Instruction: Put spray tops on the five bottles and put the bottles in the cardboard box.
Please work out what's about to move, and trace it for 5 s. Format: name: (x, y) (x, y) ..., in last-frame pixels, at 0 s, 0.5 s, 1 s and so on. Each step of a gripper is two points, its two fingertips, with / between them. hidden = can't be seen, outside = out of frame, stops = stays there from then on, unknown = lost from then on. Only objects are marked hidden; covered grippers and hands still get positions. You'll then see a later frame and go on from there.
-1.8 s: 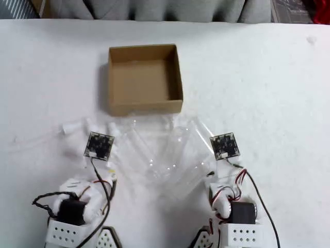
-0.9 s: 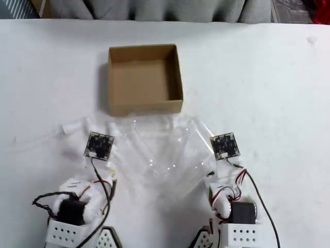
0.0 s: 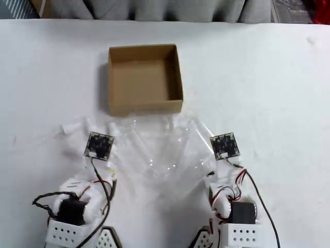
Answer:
right gripper: (211, 166)/(216, 164) (211, 166)/(216, 164) (211, 166)/(216, 164) (211, 166)/(216, 164) (211, 166)/(216, 164) (212, 164)/(217, 162) (210, 155)/(214, 153) (207, 146)/(212, 143) (202, 135)/(207, 132) (200, 135)/(204, 132) (218, 140)/(222, 136)

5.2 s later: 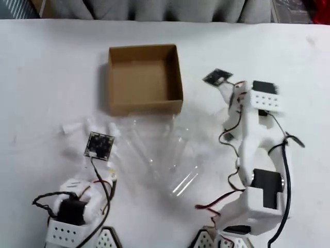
clear plastic bottle: (212, 141) (222, 151) (230, 159) (238, 166) (242, 171) stops
left gripper: (104, 162)/(109, 163) (104, 162)/(109, 163) (104, 162)/(109, 163) (104, 162)/(109, 163) (104, 162)/(109, 163) (104, 162)/(109, 163) (104, 162)/(109, 163) (103, 156)/(108, 157) (102, 150)/(108, 152) (102, 148)/(107, 150) (102, 146)/(107, 147)
right gripper: (228, 138)/(233, 134) (227, 164)/(230, 159) (236, 168)/(239, 163) (247, 174)/(250, 169) (267, 181)/(272, 179) (267, 193)/(273, 192) (266, 197)/(272, 196) (266, 197)/(272, 197) (267, 195)/(273, 195) (269, 191)/(275, 191) (271, 187)/(277, 188)

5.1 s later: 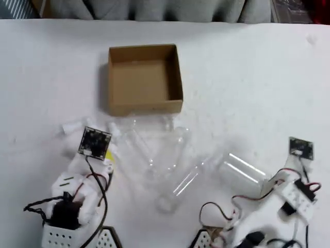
clear plastic bottle: (244, 172) (247, 168) (247, 163) (246, 166) (246, 169) (245, 170) (243, 171) (243, 171) (251, 166) (253, 165) hidden
right gripper: (272, 187)/(277, 187) (276, 167)/(281, 170) (270, 144)/(275, 149) (266, 144)/(273, 151) (264, 150)/(274, 158) (262, 152)/(275, 163) (259, 153)/(276, 168) (256, 152)/(276, 166) (247, 158)/(274, 156) (251, 165)/(277, 157) (256, 167)/(283, 163)

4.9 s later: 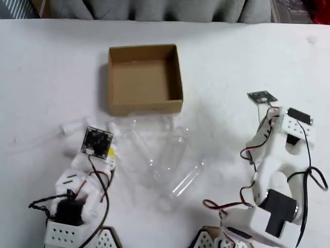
clear plastic bottle: hidden hidden hidden hidden hidden hidden hidden hidden hidden (256, 162) (249, 160)
left gripper: (104, 142)/(109, 144) (104, 142)/(109, 144) (104, 142)/(109, 144) (104, 142)/(109, 144) (104, 142)/(109, 144) (104, 142)/(109, 144) (104, 142)/(109, 144) (104, 142)/(109, 144) (104, 142)/(109, 144) (104, 142)/(109, 144) (96, 141)/(101, 142)
right gripper: (256, 167)/(283, 163) (256, 168)/(283, 163) (258, 165)/(284, 164) (261, 167)/(288, 169) (265, 170)/(290, 173) (268, 171)/(292, 175) (270, 167)/(292, 171) (265, 164)/(288, 166) (263, 163)/(286, 165) (253, 160)/(276, 162) (242, 153)/(265, 156)

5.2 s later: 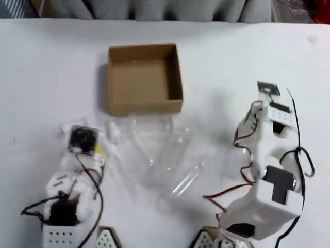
clear plastic bottle: (244, 159) (244, 159) (244, 159) (244, 159) (244, 158) (244, 157) (244, 156) (229, 144) (203, 123) (178, 102) (155, 107)
left gripper: (91, 140)/(96, 142) (80, 134)/(86, 135) (80, 131)/(90, 130) (80, 128)/(94, 125) (81, 127)/(97, 123) (84, 128)/(100, 126) (87, 130)/(102, 128) (88, 131)/(103, 130) (88, 131)/(103, 130) (88, 131)/(104, 131) (85, 128)/(96, 128)
right gripper: (239, 150)/(261, 153) (239, 150)/(261, 153) (239, 150)/(261, 153) (239, 150)/(261, 153) (239, 149)/(262, 152) (239, 148)/(262, 150) (240, 146)/(263, 148) (222, 136)/(245, 136) (192, 122)/(214, 116) (162, 107)/(184, 96) (140, 105)/(163, 97)

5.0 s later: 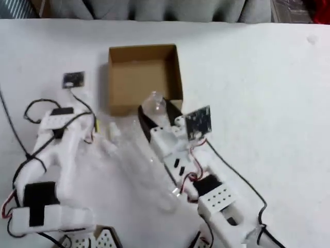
clear plastic bottle: (155, 107) (140, 123) (126, 137) (122, 146) (120, 149) (119, 151) (119, 151) (120, 150) (122, 148) stops
white spray top: hidden hidden (15, 69) (39, 75) (47, 88) (64, 91) (77, 94) (87, 97) (95, 101) (100, 103) hidden
left gripper: (85, 128)/(96, 128) (48, 102)/(63, 99) (8, 74)/(29, 68) (35, 83)/(53, 75) (42, 92)/(60, 87) (58, 93)/(77, 91) (70, 96)/(89, 95) (80, 100)/(98, 98) (87, 102)/(104, 101) (91, 103)/(110, 102) (90, 103)/(111, 102)
right gripper: (140, 105)/(163, 97) (125, 123)/(145, 112) (111, 140)/(129, 125) (107, 152)/(123, 136) (106, 157)/(121, 139) (104, 159)/(119, 141) (104, 159)/(119, 141) (105, 158)/(120, 140) (107, 156)/(122, 138) stops

